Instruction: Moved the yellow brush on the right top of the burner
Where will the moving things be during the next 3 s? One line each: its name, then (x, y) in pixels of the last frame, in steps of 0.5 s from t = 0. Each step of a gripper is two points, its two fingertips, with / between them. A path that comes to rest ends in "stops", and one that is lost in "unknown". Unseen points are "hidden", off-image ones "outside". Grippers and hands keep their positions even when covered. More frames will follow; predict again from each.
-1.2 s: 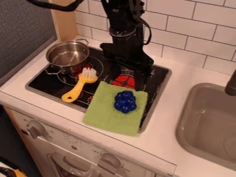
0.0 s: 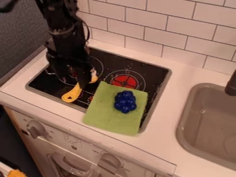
yellow brush: (81, 84) (81, 84) (83, 86) (92, 86) (122, 62) (143, 61) (151, 70)
black robot gripper: (61, 79)/(83, 87) (64, 81)/(86, 91) (69, 87)/(88, 95) (85, 90)/(96, 94) (114, 66)/(126, 69) (136, 66)/(147, 69) (142, 73)/(158, 79)

